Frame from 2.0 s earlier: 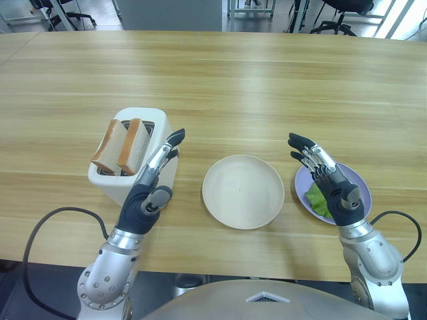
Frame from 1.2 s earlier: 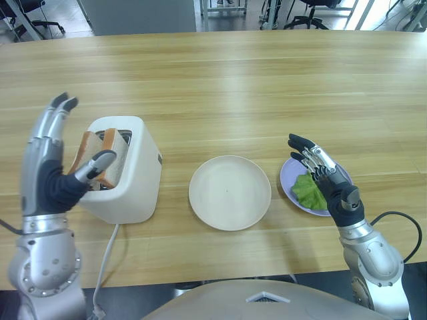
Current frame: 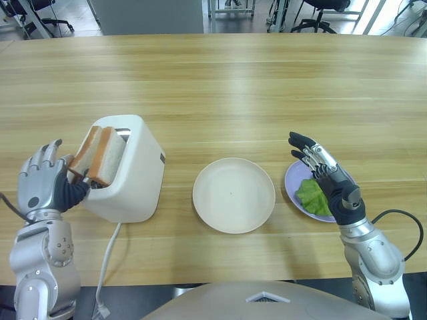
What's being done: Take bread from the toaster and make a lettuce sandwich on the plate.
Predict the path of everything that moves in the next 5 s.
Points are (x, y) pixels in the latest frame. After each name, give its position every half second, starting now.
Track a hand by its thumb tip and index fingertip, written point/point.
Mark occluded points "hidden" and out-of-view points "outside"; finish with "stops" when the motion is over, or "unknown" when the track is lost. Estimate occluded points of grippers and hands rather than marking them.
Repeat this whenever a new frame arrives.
white bread slice: (90, 156) (95, 142) (87, 81) (181, 133) (239, 199) (236, 191) (237, 195) stops
white bread slice: (109, 159) (119, 159) (119, 159) (119, 159) (118, 161) (119, 161) stops
green lettuce leaf: (316, 195) (318, 197) (321, 195) (322, 193) (322, 193) (322, 193) (324, 193) (325, 194) (333, 191) (330, 175) (278, 176)
left robot hand: (89, 177)/(72, 157) (90, 145)/(69, 132) (36, 55)/(34, 59) (145, 105)/(141, 106) (226, 182)/(216, 177) (223, 178)/(213, 174) (234, 185)/(216, 169) (214, 168)/(183, 123) (159, 145)/(113, 72) (105, 157)/(57, 110) (128, 183)/(89, 158)
right robot hand: (355, 191)/(290, 133) (352, 192)/(289, 132) (316, 194)/(302, 146) (312, 197)/(321, 156) (318, 201)/(327, 164) (314, 201)/(323, 166) (324, 196)/(330, 163) (323, 201)/(328, 169) (333, 197)/(331, 175) (335, 180)/(330, 163) (287, 180)/(280, 163)

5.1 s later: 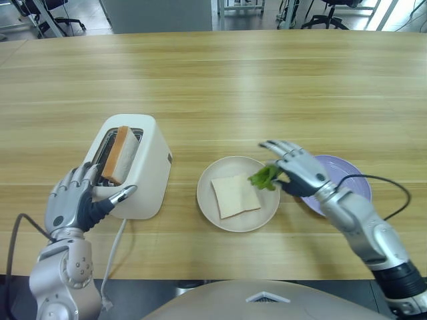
white bread slice: (121, 157) (117, 159) (118, 158) (115, 153) (112, 147) (121, 139) (144, 132) (167, 128) (193, 133) (197, 133) (198, 134)
green lettuce leaf: (266, 177) (238, 197) (238, 185) (238, 188) (239, 196) (236, 195) (224, 189) (213, 185) stops
left robot hand: (135, 187)/(99, 165) (133, 171)/(102, 151) (124, 171)/(104, 156) (117, 165)/(98, 151) (111, 156)/(90, 142) (116, 147)/(93, 133) (134, 141)/(112, 126) (153, 137)/(132, 121) (178, 143)/(159, 127) (182, 142)/(164, 126) (182, 143)/(164, 127)
right robot hand: (275, 181)/(268, 164) (244, 198)/(237, 183) (244, 187)/(236, 172) (239, 196)/(230, 172) (234, 210)/(224, 176) (228, 206)/(221, 165) (230, 204)/(224, 164) (231, 202)/(226, 167) (227, 197)/(225, 181) (230, 189)/(225, 176) (229, 189)/(223, 169)

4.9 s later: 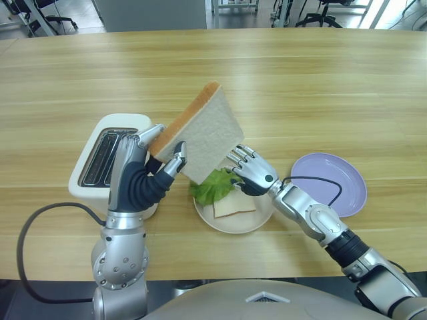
white bread slice: (234, 195) (234, 195) (234, 195) (235, 183) (234, 183) (232, 181) (231, 188) (231, 196) (230, 203) (234, 211) (236, 217)
white bread slice: (197, 133) (198, 139) (169, 154) (164, 153) (164, 153) (166, 155) (167, 154) (169, 153) stops
green lettuce leaf: (213, 185) (211, 186) (211, 186) (219, 189) (231, 186) (226, 182) (226, 183) (226, 184) (225, 185) (231, 194) (233, 201)
beige plate: (235, 195) (235, 195) (235, 195) (236, 183) (236, 184) (235, 183) (235, 189) (235, 194) (236, 199) (238, 207) (239, 212)
left robot hand: (182, 142)/(164, 126) (183, 147)/(164, 132) (157, 161)/(138, 149) (150, 163)/(130, 151) (151, 163)/(130, 151) (153, 165)/(132, 153) (154, 164)/(134, 152) (156, 163)/(136, 152) stops
right robot hand: (233, 183)/(225, 167) (216, 212)/(214, 174) (217, 207)/(211, 173) (225, 187)/(217, 176) (235, 180)/(228, 169) (233, 178)/(225, 167) (229, 186)/(222, 168) (225, 194)/(219, 168) (221, 203)/(216, 168) (223, 226)/(215, 188) (228, 235)/(219, 195)

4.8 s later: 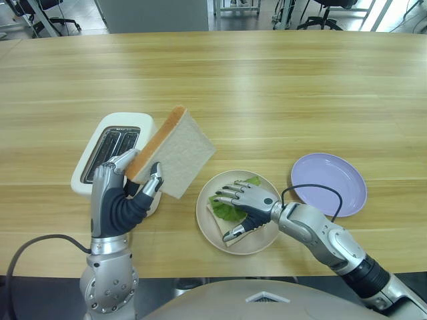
white bread slice: (171, 152) (171, 152) (172, 152) (172, 151) (172, 151) (172, 151) (172, 151) (182, 154) (218, 170) (249, 194) (246, 205)
green lettuce leaf: (234, 200) (232, 202) (232, 201) (231, 201) (231, 206) (234, 212) (238, 214) (244, 213) (249, 212) (249, 210) (248, 206)
left robot hand: (157, 163)/(137, 151) (157, 163)/(137, 151) (159, 162)/(139, 150) (159, 162)/(139, 149) (159, 162)/(139, 149) (159, 162)/(139, 149) (159, 162)/(139, 149) (168, 164)/(149, 151) (200, 174)/(185, 163) (228, 191)/(219, 182) (232, 200)/(223, 192)
right robot hand: (224, 239)/(214, 199) (234, 229)/(226, 187) (238, 217)/(231, 189) (242, 206)/(234, 190) (243, 203)/(236, 192) (242, 212)/(236, 196) (239, 227)/(237, 198) (238, 219)/(237, 176) (261, 195)/(256, 138) (286, 230)/(271, 167) (265, 276)/(241, 219)

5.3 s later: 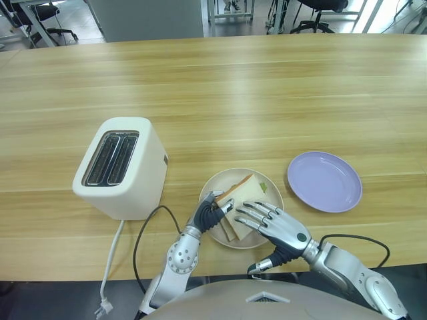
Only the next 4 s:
white bread slice: (238, 213) (234, 213) (232, 213) (234, 212) (233, 210) (230, 204) (226, 193) (219, 179) (218, 169)
white bread slice: (245, 206) (238, 205) (236, 205) (238, 204) (237, 202) (235, 197) (231, 186) (223, 172) (221, 160)
green lettuce leaf: (247, 204) (240, 199) (240, 199) (243, 199) (242, 197) (240, 193) (236, 183) (228, 169) (225, 158)
beige plate: (241, 208) (236, 209) (235, 209) (237, 208) (236, 206) (234, 201) (230, 191) (221, 176) (219, 165)
left robot hand: (232, 201)/(223, 192) (223, 198)/(211, 187) (202, 174)/(181, 133) (203, 201)/(196, 180) (211, 253)/(215, 247) (215, 266)/(218, 260) (220, 251)/(224, 244) (215, 214)/(218, 206) (210, 174)/(212, 167)
right robot hand: (248, 272)/(235, 219) (235, 265)/(224, 217) (243, 229)/(236, 192) (263, 205)/(260, 190) (270, 256)/(265, 250) (266, 266)/(260, 259) (251, 249)/(245, 241) (237, 220)/(233, 214) (237, 193)/(232, 186)

